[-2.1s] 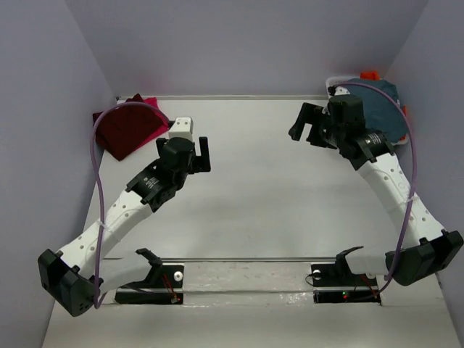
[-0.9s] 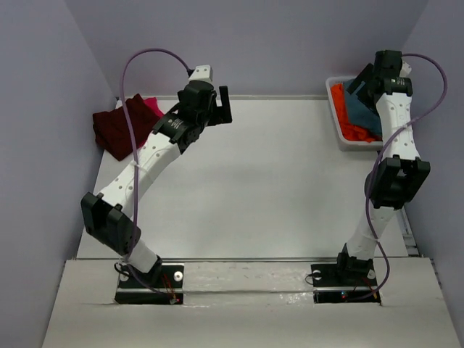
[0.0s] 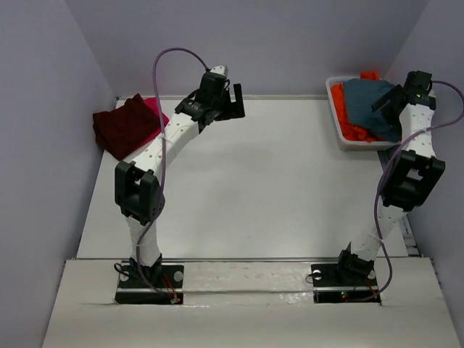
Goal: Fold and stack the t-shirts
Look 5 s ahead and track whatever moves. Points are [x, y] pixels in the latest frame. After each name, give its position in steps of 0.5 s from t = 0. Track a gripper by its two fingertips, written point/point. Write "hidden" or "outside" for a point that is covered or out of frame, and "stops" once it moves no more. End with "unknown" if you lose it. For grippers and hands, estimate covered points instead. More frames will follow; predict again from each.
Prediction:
blue-grey t-shirt: [376, 109] [374, 108] [372, 105] [361, 108] [322, 124] [320, 143] [303, 150] [284, 146] [308, 155] [279, 162] [278, 169]
robot's left gripper: [220, 114]/[243, 111] [221, 114]/[243, 111] [226, 120]/[247, 116] [237, 106]/[249, 103] [235, 118]/[248, 117] [226, 126]/[240, 125] [222, 127]/[236, 125] [222, 126]/[237, 125] [213, 118]/[229, 116] [211, 118]/[228, 116] [251, 155]/[263, 157]
robot's right gripper: [378, 112]/[392, 129] [371, 113]/[376, 119] [367, 116]/[368, 116] [361, 100]/[361, 100] [318, 97]/[318, 97] [321, 117]/[321, 117] [309, 105]/[309, 105] [323, 81]/[323, 81] [330, 62]/[330, 62] [286, 118]/[286, 118] [297, 139]/[297, 139]

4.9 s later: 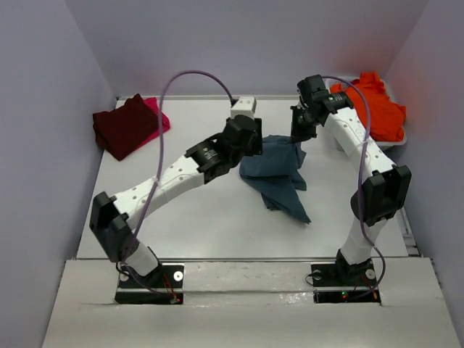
blue-grey t-shirt: [276, 171] [286, 162] [297, 156] [297, 156] [297, 156] [296, 157] [296, 157] [295, 157] [291, 155] [275, 153] [261, 152]
robot's left gripper: [247, 138]/[260, 139] [246, 176]/[258, 179] [250, 199]/[262, 203] [258, 201]/[272, 207] [267, 201]/[279, 207] [268, 202]/[278, 206] [265, 205]/[275, 209] [270, 206]/[270, 206] [258, 182]/[258, 182] [223, 139]/[223, 139] [166, 133]/[166, 133]
robot's right gripper: [292, 141]/[292, 141] [309, 111]/[309, 111] [318, 90]/[318, 90] [319, 91]/[319, 91] [319, 92]/[319, 92] [319, 93]/[319, 93] [319, 94]/[319, 94] [319, 94]/[319, 94] [320, 94]/[320, 94] [325, 96]/[326, 96] [346, 101]/[347, 101]

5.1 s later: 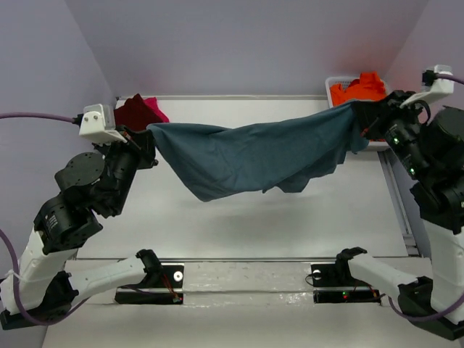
blue-grey t-shirt: [260, 152] [263, 151] [247, 161] [252, 174] [253, 173] [251, 171] [249, 168] stops
robot's left gripper: [156, 128]/[156, 128] [126, 121]/[126, 121] [180, 131]/[182, 131] [195, 158]/[195, 158] [204, 174]/[218, 173] [214, 188]/[231, 187] [214, 210]/[231, 211] [213, 225]/[230, 227] [222, 218]/[238, 221] [217, 211]/[233, 214] [218, 211]/[229, 214]
robot's right gripper: [358, 98]/[358, 98] [381, 84]/[381, 84] [311, 107]/[311, 107] [292, 143]/[292, 143] [284, 119]/[284, 119] [281, 116]/[281, 116] stops

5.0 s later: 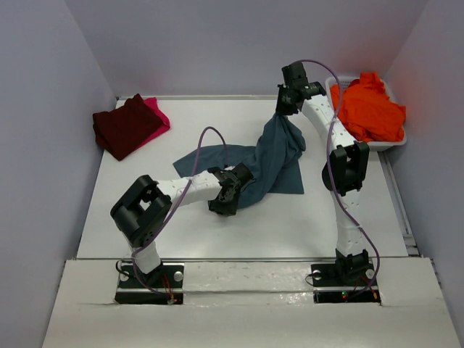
blue-grey t-shirt: [248, 167] [248, 167] [252, 161] [254, 157] [251, 162] [249, 166] stops
robot's left gripper: [218, 212]/[229, 214] [223, 212]/[223, 212] [225, 196]/[225, 196] [214, 182]/[214, 182] [208, 180]/[209, 180] [215, 179]/[215, 179] [211, 176]/[211, 176] stops
robot's right gripper: [280, 112]/[280, 113] [280, 114]/[281, 114] [282, 112]/[282, 112] [284, 102]/[284, 102] [273, 116]/[289, 119] [288, 125]/[298, 127] [283, 153]/[292, 155] [281, 157]/[290, 159] [281, 158]/[290, 160] [284, 163]/[293, 165] [281, 158]/[289, 161]

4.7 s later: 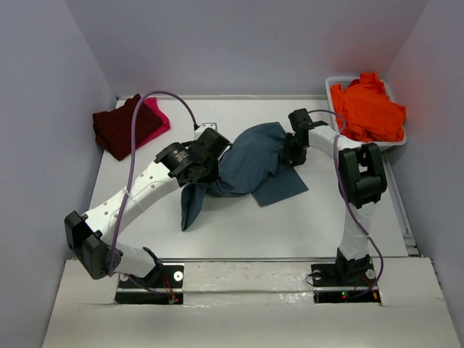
blue-grey t-shirt: [247, 169] [247, 167] [246, 167] [246, 165] [246, 165] [246, 164] [247, 167] [252, 172] [251, 177] [275, 170] [269, 173]
robot's left gripper: [211, 176]/[211, 176] [211, 176]/[212, 176] [212, 176]/[212, 176] [212, 176]/[212, 176] [212, 176]/[212, 176] [210, 177]/[210, 177] [205, 178]/[205, 178] [192, 176]/[192, 176] [164, 173]/[164, 173] [155, 163]/[155, 163] [186, 149]/[186, 149]
robot's right gripper: [284, 163]/[293, 165] [280, 155]/[288, 158] [281, 153]/[289, 156] [283, 145]/[286, 146] [284, 144]/[284, 144] [289, 135]/[289, 135] [302, 122]/[302, 122] [322, 119]/[322, 119] [356, 113]/[356, 113] [410, 95]/[410, 95] [330, 73]/[330, 73]

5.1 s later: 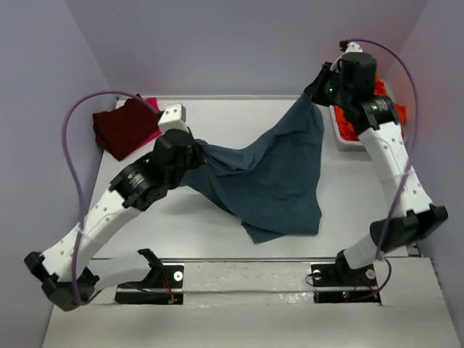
blue-grey t-shirt: [265, 174] [255, 174] [249, 161] [249, 156] stops
robot's left gripper: [198, 146]/[198, 146] [201, 145]/[201, 145] [188, 129]/[188, 129] [170, 129]/[190, 120] [168, 149]/[189, 140] [168, 174]/[189, 165] [164, 175]/[184, 165] [164, 174]/[183, 165] [164, 174]/[184, 165] [166, 175]/[182, 168] [167, 166]/[171, 165]
robot's right gripper: [307, 88]/[307, 88] [280, 95]/[280, 95] [296, 92]/[296, 92] [294, 90]/[310, 97] [276, 117]/[288, 122] [255, 186]/[267, 188] [240, 210]/[252, 209] [231, 204]/[243, 202] [232, 204]/[236, 202] [235, 203]/[236, 203] [236, 203]/[236, 203]

